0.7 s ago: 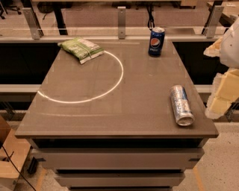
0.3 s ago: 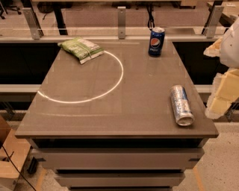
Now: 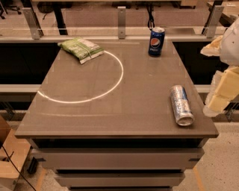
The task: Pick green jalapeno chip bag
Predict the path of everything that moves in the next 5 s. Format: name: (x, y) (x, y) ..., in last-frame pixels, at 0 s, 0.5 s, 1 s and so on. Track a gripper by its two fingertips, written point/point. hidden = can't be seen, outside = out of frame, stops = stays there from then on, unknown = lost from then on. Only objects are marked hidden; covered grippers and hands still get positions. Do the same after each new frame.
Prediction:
robot gripper: (207, 112)/(202, 52) (183, 104)/(179, 48) (165, 97)/(164, 45) (155, 93)/(157, 42) (144, 85)/(152, 38) (135, 70)/(149, 29) (128, 62)/(145, 25) (121, 59)/(139, 25) (107, 60)/(126, 29) (95, 60)/(114, 33) (87, 59)/(105, 36)

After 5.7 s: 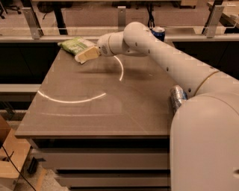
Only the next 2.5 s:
green jalapeno chip bag: (81, 50) (81, 49) (79, 49) (80, 46) (80, 44) (80, 42)
robot gripper: (77, 59)/(93, 40) (75, 58)/(91, 41) (75, 57)/(89, 42) (79, 53)/(88, 41) (82, 49)/(88, 41) (84, 46)/(87, 40)

